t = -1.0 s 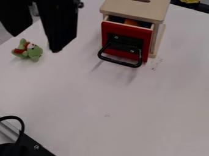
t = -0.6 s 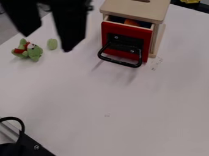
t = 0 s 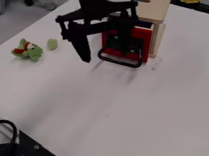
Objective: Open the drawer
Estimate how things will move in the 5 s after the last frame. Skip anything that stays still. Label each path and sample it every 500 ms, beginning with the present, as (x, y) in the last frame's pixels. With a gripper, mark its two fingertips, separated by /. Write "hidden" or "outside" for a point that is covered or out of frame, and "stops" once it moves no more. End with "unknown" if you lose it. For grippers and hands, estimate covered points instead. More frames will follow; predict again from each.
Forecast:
red-fronted wooden drawer: (130, 34) (130, 34) (130, 34) (130, 34) (130, 34) (130, 35) (126, 43) (122, 50) (122, 53) (122, 55) (123, 57)
black robot gripper: (88, 62)/(124, 55) (86, 64)/(116, 54) (85, 66)/(105, 51) (101, 68)/(115, 52) (114, 72)/(124, 55) (118, 75)/(126, 60) (114, 81)/(121, 69) (111, 87)/(116, 77) (110, 91)/(118, 78) (110, 95)/(123, 77) (109, 97)/(126, 76)

